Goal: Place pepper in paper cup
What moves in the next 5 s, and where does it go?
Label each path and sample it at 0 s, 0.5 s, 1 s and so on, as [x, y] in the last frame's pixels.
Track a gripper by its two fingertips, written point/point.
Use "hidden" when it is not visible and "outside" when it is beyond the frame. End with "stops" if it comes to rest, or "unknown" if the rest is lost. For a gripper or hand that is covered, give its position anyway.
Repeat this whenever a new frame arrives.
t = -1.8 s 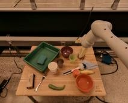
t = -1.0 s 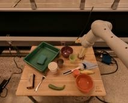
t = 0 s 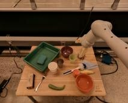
robot's right gripper: [79, 58]/[75, 45] [79, 58]/[75, 45] [78, 66]/[73, 53] [75, 77]/[71, 63] [72, 85]/[69, 70] [67, 89]/[65, 75] [66, 94]/[64, 79] [63, 95]/[61, 81] [60, 96]/[57, 82] [59, 93]/[58, 84] [59, 89]/[58, 88]

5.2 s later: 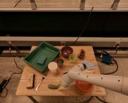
green pepper: [56, 87] [56, 87] [56, 87] [56, 87] [56, 87] [56, 87] [56, 86] [58, 80] [59, 74] [59, 70] [59, 68]
robot's right gripper: [59, 89]/[58, 88] [59, 89]/[59, 88] [59, 89]/[59, 88] [59, 89]/[59, 88] [59, 89]/[59, 88] [59, 89]/[59, 88] [59, 87]/[58, 86] [60, 82]/[60, 81] [61, 76]/[61, 75] [63, 71]/[62, 70] [62, 68]/[62, 67]

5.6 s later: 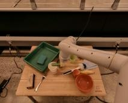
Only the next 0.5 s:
robot's right gripper: [61, 66]/[61, 65] [60, 69]/[59, 60]

